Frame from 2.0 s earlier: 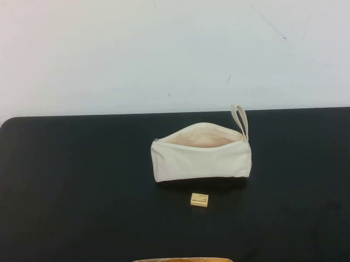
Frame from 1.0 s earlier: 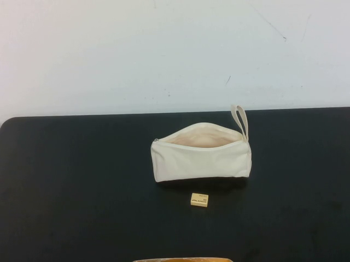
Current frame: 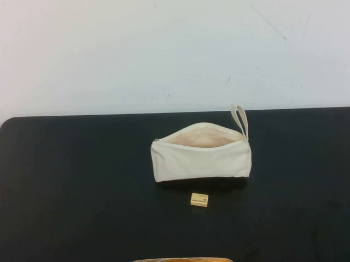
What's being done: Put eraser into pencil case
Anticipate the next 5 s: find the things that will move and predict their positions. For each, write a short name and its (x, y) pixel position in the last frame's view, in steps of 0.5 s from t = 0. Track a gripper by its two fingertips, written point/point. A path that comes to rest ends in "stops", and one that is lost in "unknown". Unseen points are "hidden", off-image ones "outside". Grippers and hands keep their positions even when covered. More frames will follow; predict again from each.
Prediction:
small yellow eraser: (200, 200) (200, 200) (200, 200) (200, 200) (200, 200) (200, 200) (200, 200) (198, 201) (197, 187) (197, 150) (197, 112)
robot's right gripper: outside outside outside (251, 205)/(251, 205) (197, 223)/(202, 200) (196, 219)/(199, 196) (193, 211)/(197, 190) (192, 214)/(196, 195) (194, 214)/(195, 208) (190, 154)/(192, 148) (189, 118)/(194, 114)

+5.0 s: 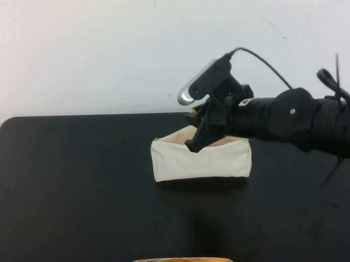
robot's right gripper: (189, 118)/(194, 114) (185, 106)/(197, 93) (252, 113)/(252, 112) outside outside outside outside outside outside outside outside

